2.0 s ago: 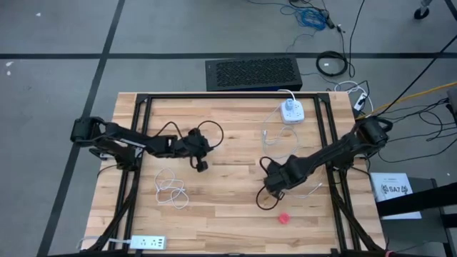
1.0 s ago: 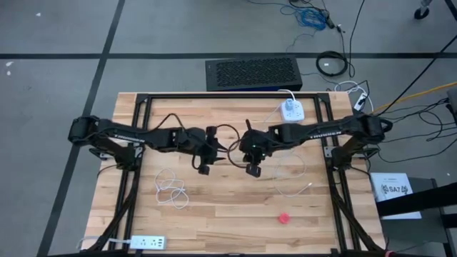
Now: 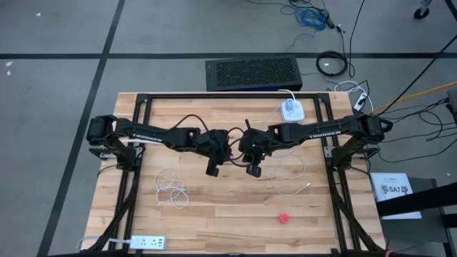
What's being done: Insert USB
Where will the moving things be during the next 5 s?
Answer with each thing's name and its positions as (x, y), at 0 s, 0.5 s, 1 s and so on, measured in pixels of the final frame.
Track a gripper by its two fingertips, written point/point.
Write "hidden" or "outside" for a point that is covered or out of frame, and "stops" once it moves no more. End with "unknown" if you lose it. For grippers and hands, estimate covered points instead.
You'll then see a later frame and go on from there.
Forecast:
white USB cable: (282, 173) (282, 173) (282, 173) (278, 168) (271, 161) (255, 151) (234, 138) (228, 128) (228, 129) (227, 131) (226, 132)
white power strip with black adapter: hidden hidden hidden hidden (189, 144) (188, 144) (187, 144) (192, 148) (203, 151) (209, 154) (214, 156)
robot's left gripper: (231, 155)/(230, 160) (233, 156)/(233, 160) (233, 158)/(233, 159) (233, 151)/(233, 152) (215, 138)/(215, 139) (196, 134)/(196, 135) (194, 130)/(194, 130) (194, 131)/(194, 131) (197, 139)/(197, 140) (203, 141)/(203, 142) (207, 143)/(207, 144)
robot's right gripper: (243, 160)/(243, 160) (244, 161)/(244, 161) (244, 161)/(244, 161) (244, 161)/(244, 158) (243, 149)/(244, 143) (225, 155)/(225, 154) (199, 141)/(199, 141) (207, 148)/(207, 148) (222, 153)/(222, 153) (230, 157)/(230, 157) (228, 159)/(228, 159)

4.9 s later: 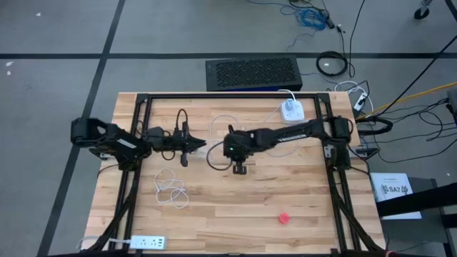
white USB cable: (227, 132) (221, 132) (201, 130) (191, 130) (191, 132) (197, 138) (203, 142) (211, 140) (214, 140) (216, 140) (220, 140)
white power strip with black adapter: (214, 156) hidden (165, 143) (160, 144) (169, 149) (190, 156) (209, 160) (219, 160) (217, 158) (219, 158) (224, 158)
robot's left gripper: (206, 143)/(206, 144) (203, 135)/(202, 136) (191, 117)/(191, 118) (182, 110)/(183, 110) (183, 113)/(183, 113) (185, 119)/(185, 120) (189, 128)/(189, 129) (191, 136)/(191, 137) (201, 137)/(201, 138) (211, 147)/(211, 148) (222, 155)/(222, 155)
robot's right gripper: (232, 156)/(232, 156) (205, 145)/(205, 145) (183, 138)/(183, 138) (172, 140)/(172, 140) (187, 156)/(187, 156) (213, 167)/(213, 167) (226, 166)/(226, 166) (234, 165)/(234, 165) stops

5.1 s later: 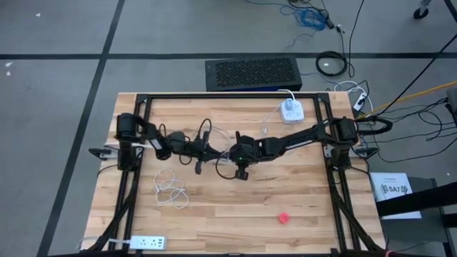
robot's left gripper: (223, 156)/(222, 156) (230, 154)/(230, 155) (230, 152)/(230, 153) (230, 154)/(230, 155) (227, 155)/(227, 155) (229, 154)/(229, 155) (230, 154)/(230, 155) (229, 154)/(229, 154) (229, 155)/(229, 156) (226, 145)/(225, 149) (211, 148)/(211, 148)

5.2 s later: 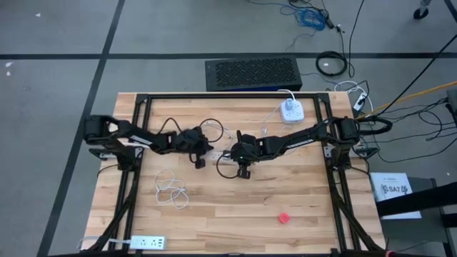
robot's right gripper: (239, 160)/(239, 160) (239, 161)/(239, 161) (241, 161)/(241, 161) (250, 162)/(250, 160) (272, 183)/(273, 178) (249, 169)/(250, 163) (254, 178)/(256, 173) (245, 169)/(249, 167) (248, 167)/(252, 166) (258, 156)/(263, 154) (256, 153)/(261, 152)

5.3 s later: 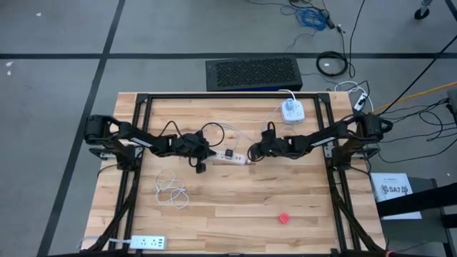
white USB cable: (231, 137) (224, 133) (216, 132) stops
robot's right gripper: (253, 148)/(257, 147) (240, 140)/(240, 140) (229, 133)/(229, 133) (225, 142)/(225, 142) (225, 139)/(225, 139) (224, 142)/(224, 142) (224, 140)/(224, 140) (224, 141)/(224, 141) (224, 142)/(224, 142) (222, 148)/(222, 148) (220, 145)/(220, 145)

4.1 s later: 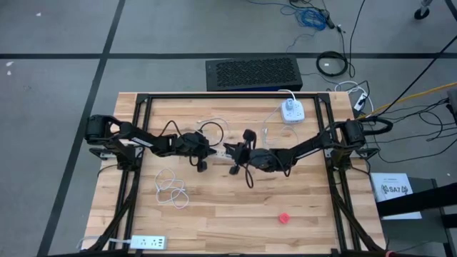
robot's right gripper: (224, 143)/(224, 143) (222, 147)/(222, 147) (220, 145)/(220, 145) (219, 146)/(219, 146) (215, 148)/(215, 148) (212, 149)/(213, 148) (217, 150)/(219, 142) (232, 161)/(235, 152) (221, 165)/(225, 158) (220, 160)/(221, 160) (224, 142)/(225, 142)

